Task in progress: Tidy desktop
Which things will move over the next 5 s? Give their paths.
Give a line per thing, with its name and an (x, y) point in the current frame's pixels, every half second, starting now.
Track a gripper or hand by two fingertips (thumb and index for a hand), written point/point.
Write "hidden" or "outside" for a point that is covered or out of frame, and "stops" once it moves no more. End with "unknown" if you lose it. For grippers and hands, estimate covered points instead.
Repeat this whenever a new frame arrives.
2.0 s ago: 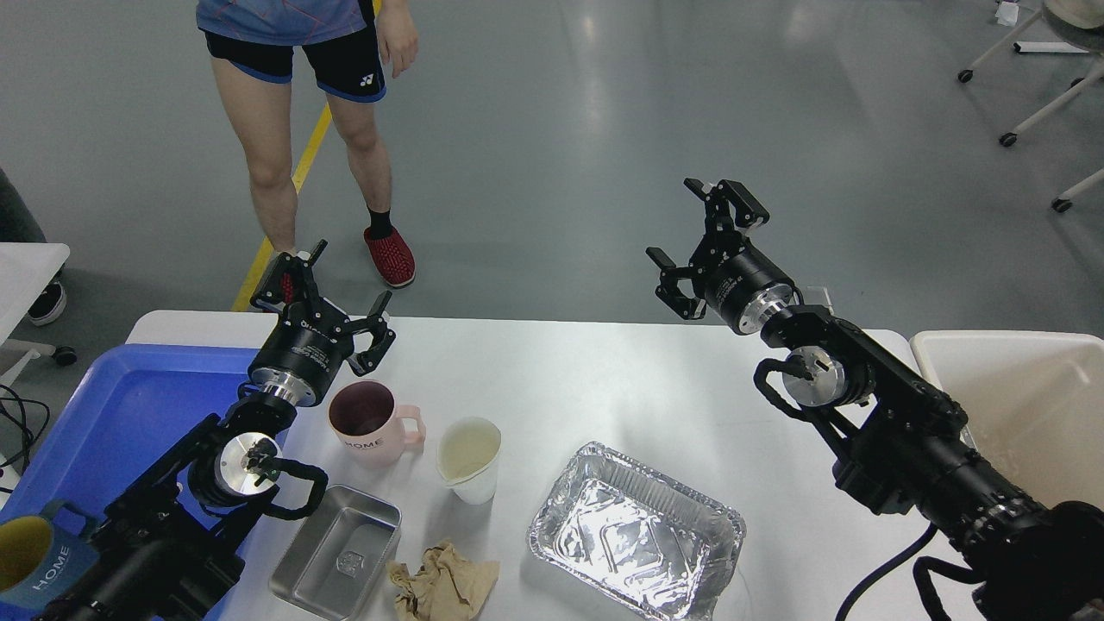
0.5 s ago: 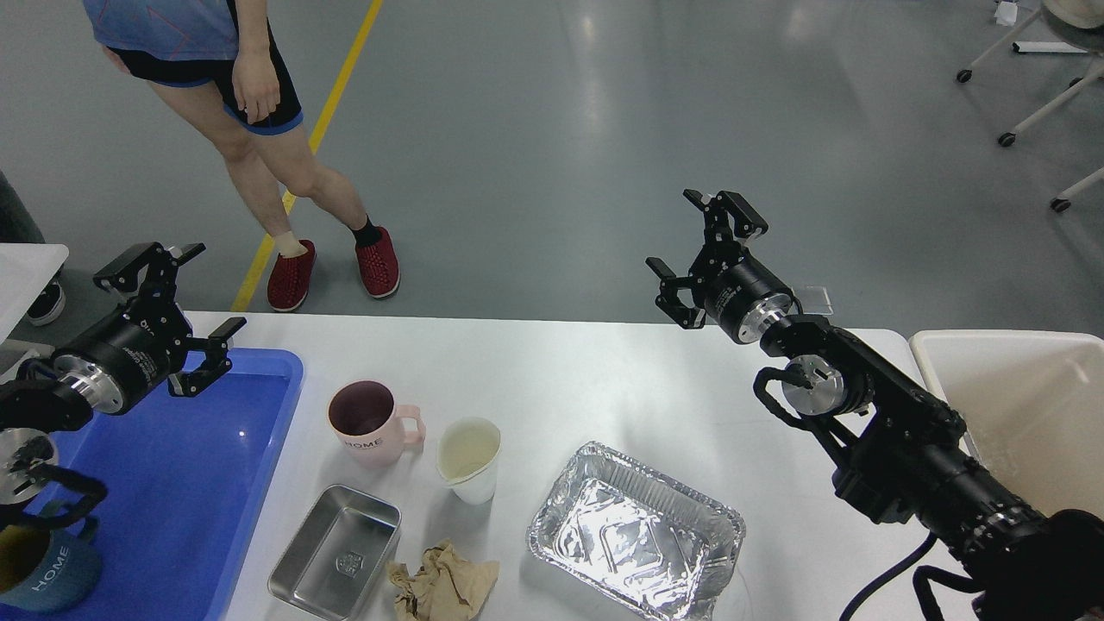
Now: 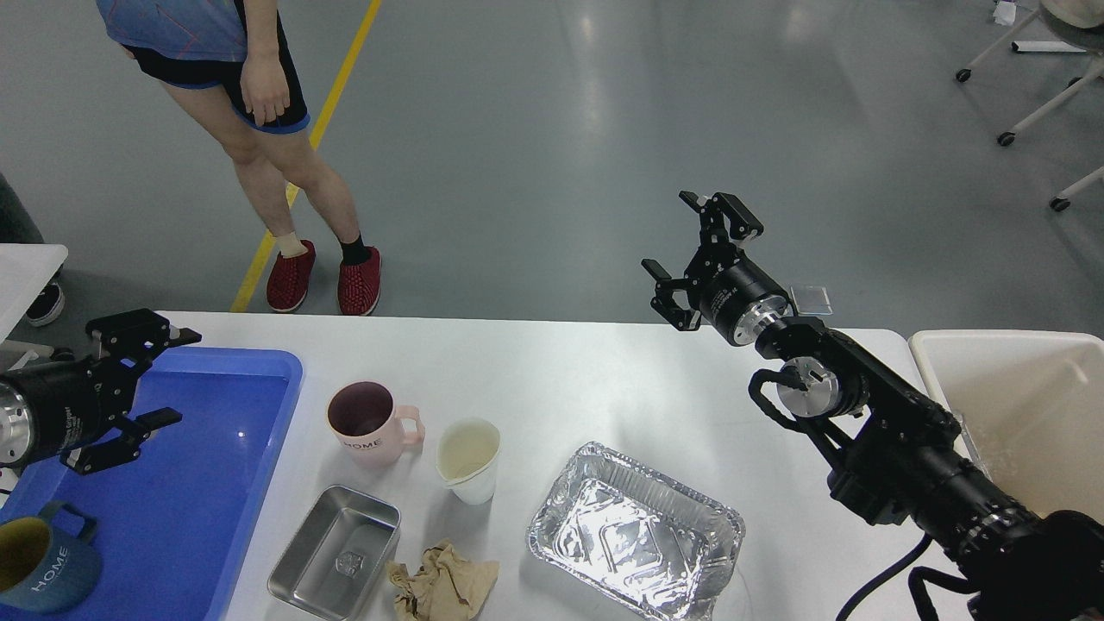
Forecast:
pink mug: (373, 423) (373, 423) (373, 423) (373, 423) (373, 423) (374, 419) (377, 413) (381, 407) (315, 377) (184, 414) (150, 491)
human hand (bystander in shorts) on the right: (245, 110)/(259, 124) (260, 107)/(272, 121) (276, 98)/(286, 112) (275, 93)/(291, 118) (250, 97)/(240, 122) (321, 77)/(320, 95) (384, 65)/(404, 74) (447, 54)/(487, 54) outside (216, 79)/(230, 98) (296, 4)/(317, 7)
robot's left gripper: (194, 344)/(174, 415) (59, 390)/(12, 461) (168, 374)/(122, 434) (285, 387)/(237, 432) (326, 386)/(281, 428) (351, 404)/(313, 438) (348, 416)/(331, 431) (347, 424)/(347, 424) (262, 392)/(262, 392) (128, 444)/(128, 444) (111, 523)/(109, 524)
robot's right gripper: (678, 189)/(644, 251) (676, 191)/(642, 253) (677, 194)/(643, 256) (684, 204)/(650, 265) (688, 205)/(654, 266) (690, 206)/(656, 266) (697, 212)/(663, 272) (700, 220)/(666, 279) stops

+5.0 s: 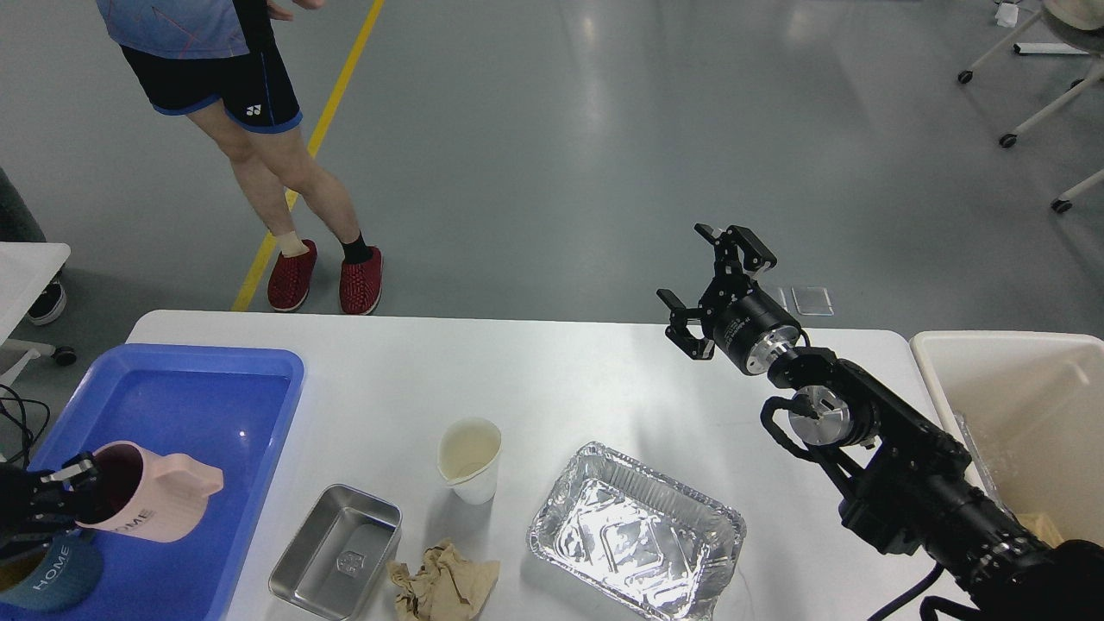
pink mug: (150, 492) (145, 527) (143, 549) (145, 556) (146, 562) (143, 572) stops
robot's left gripper: (112, 523)/(110, 525) (110, 561)/(108, 563) (94, 584)/(90, 587) (108, 573)/(74, 602) (164, 485)/(107, 545) (141, 468)/(79, 530) (59, 381)/outside (275, 440)/(215, 482) (342, 506)/(282, 537) (333, 532)/(303, 547) (325, 541)/(313, 547)
robot's right gripper: (693, 222)/(659, 282) (696, 224)/(661, 284) (695, 227)/(661, 286) (695, 231)/(662, 290) (694, 231)/(661, 290) (694, 231)/(660, 290) (692, 232)/(658, 290) (686, 237)/(653, 296) (690, 252)/(657, 310) (694, 258)/(661, 316) (696, 261)/(663, 318)

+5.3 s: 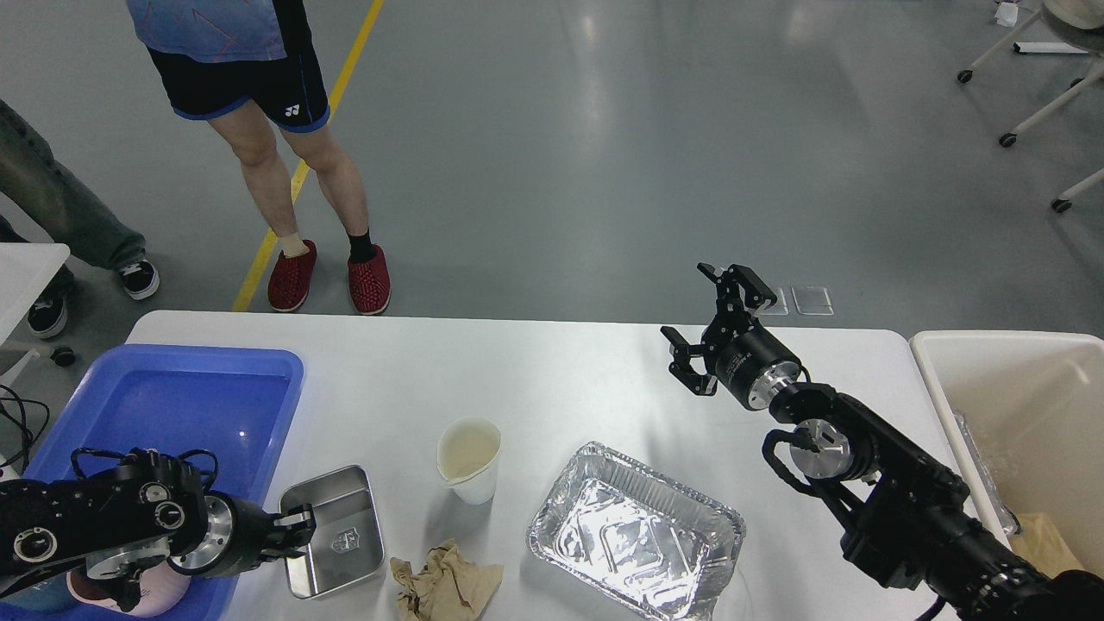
small steel tray: (333, 531) (244, 478) (125, 406) (45, 365) (95, 362) (147, 394) (181, 427) stops
robot's left gripper: (299, 548)/(298, 548) (278, 493)/(278, 493) (91, 416)/(91, 416) outside (70, 384)/(68, 385) (147, 439)/(145, 440) (159, 443)/(136, 467) (157, 420)/(114, 469) (183, 339)/(139, 387) (280, 307)/(238, 353) (295, 293)/(252, 340)
robot's right gripper: (697, 261)/(664, 319) (698, 261)/(665, 319) (717, 254)/(683, 311) (714, 255)/(680, 312) (715, 266)/(681, 323) (716, 272)/(683, 328) stops

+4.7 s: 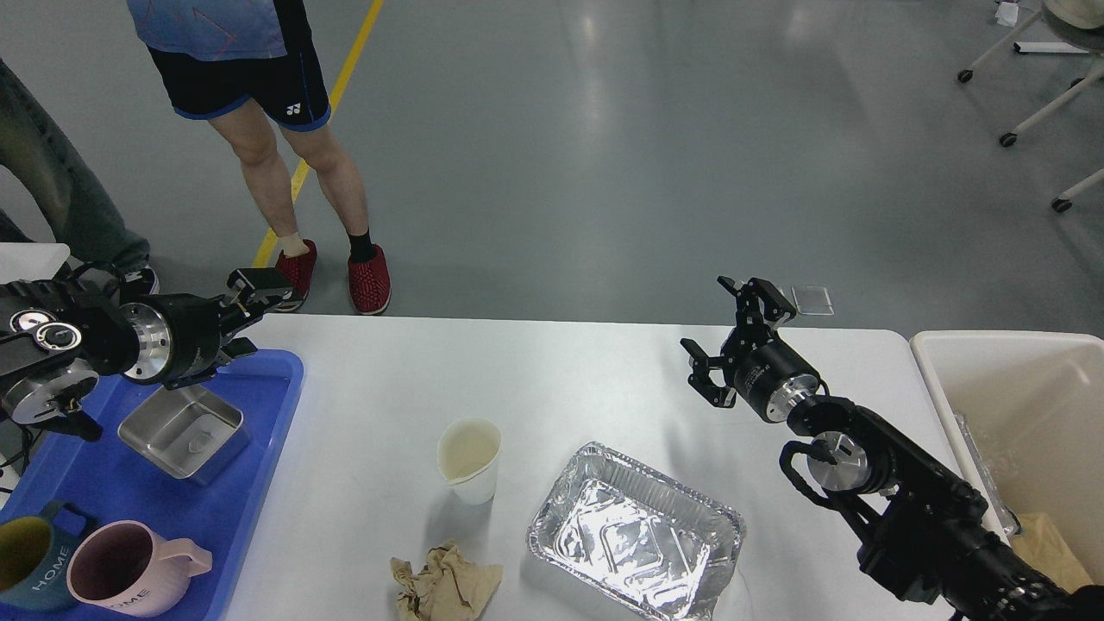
robot's left gripper: (296, 294)/(254, 341) (293, 261)/(253, 314) (312, 211)/(309, 284) (371, 228)/(402, 289) (347, 288)/(396, 336) (299, 260)/(361, 298) (323, 266)/(383, 303) (344, 269)/(403, 308) (354, 282)/(410, 323) (350, 293)/(404, 335) (347, 297)/(401, 338)
robot's right gripper: (717, 275)/(684, 331) (718, 280)/(684, 336) (719, 282)/(685, 338) (720, 281)/(687, 337) (725, 279)/(691, 335) (761, 258)/(720, 313) (777, 293)/(794, 350) (864, 448)/(916, 492) (795, 504)/(844, 549) (707, 538)/(753, 575) (678, 556)/(708, 580)

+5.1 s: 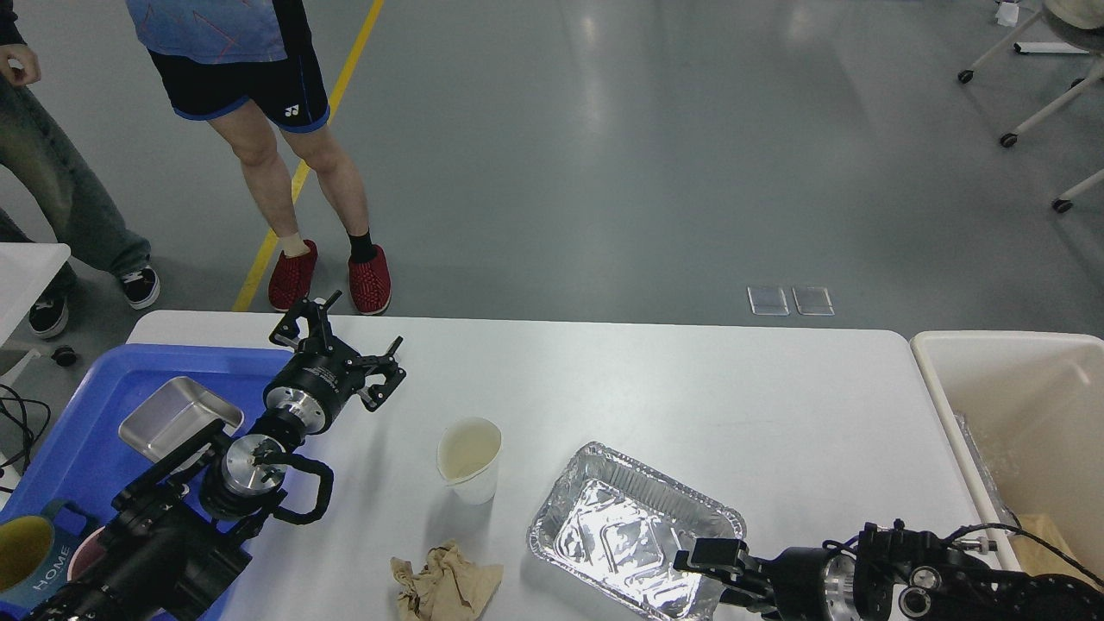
aluminium foil tray: (637, 533) (631, 533) (640, 501) (669, 408) (649, 359) (635, 382) (633, 368) (626, 371) stops
human hand (bystander in shorts) on the right: outside outside outside outside outside outside outside (304, 109)/(317, 138) (319, 27)/(319, 44) outside outside
robot's left gripper: (346, 297)/(399, 338) (345, 299)/(399, 341) (343, 304)/(396, 345) (343, 308)/(396, 349) (356, 320)/(406, 364) (370, 326)/(417, 372) (365, 310)/(410, 360) (317, 335)/(332, 404) (212, 396)/(182, 472) (227, 399)/(185, 462) (381, 402)/(330, 440)
robot's right gripper: (677, 563)/(695, 577) (693, 572)/(693, 572) (705, 517)/(705, 517) (742, 430)/(742, 430) (705, 381)/(705, 381) (711, 383)/(711, 383) (706, 380)/(706, 380) (700, 383)/(700, 383) (698, 383)/(698, 383) (695, 389)/(695, 389) (690, 390)/(690, 390)

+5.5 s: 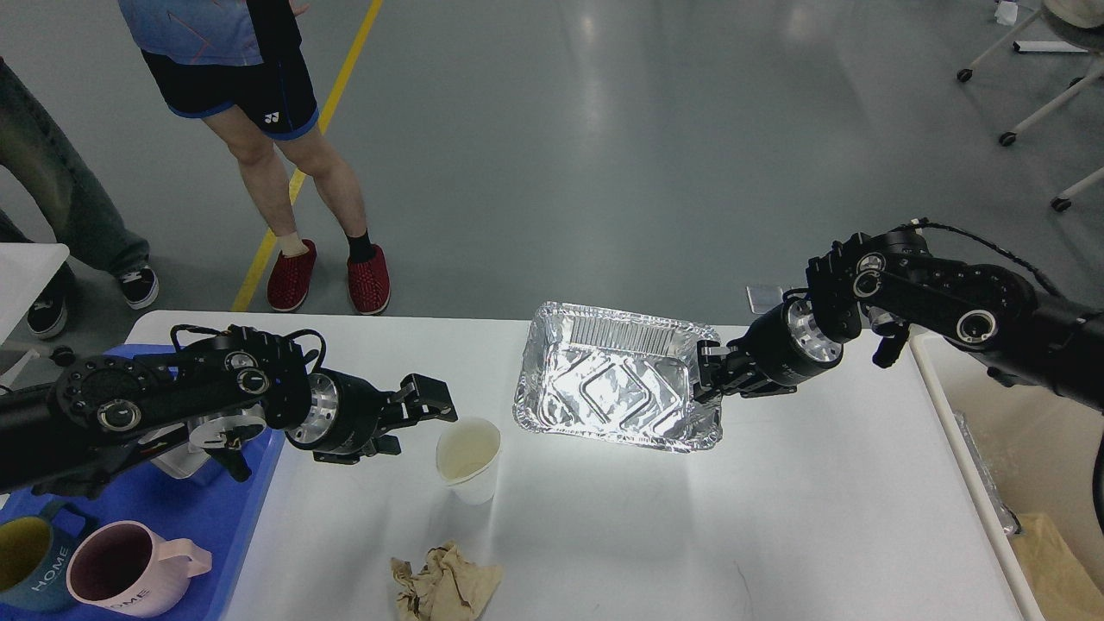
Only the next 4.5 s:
aluminium foil tray: (618, 378) (618, 378) (619, 379) (619, 379) (618, 378) (615, 378) (610, 380) (605, 384) stops
white paper cup: (471, 461) (468, 460) (455, 460) (427, 438) (331, 331) (281, 208) (421, 218) (585, 278) (658, 330) (654, 333)
human hand (bystander in shorts) on the right: outside outside outside (341, 46)/(330, 60) (329, 27)/(314, 42) outside outside outside (270, 104)/(253, 117) (110, 31)/(105, 47)
robot's left gripper: (451, 416)/(400, 445) (464, 437)/(419, 462) (428, 472)/(427, 472) (418, 469)/(418, 469) (318, 352)/(318, 352) (243, 199)/(243, 199) (415, 249)/(415, 249) (601, 308)/(601, 308) (638, 347)/(637, 348) (652, 341)/(610, 345)

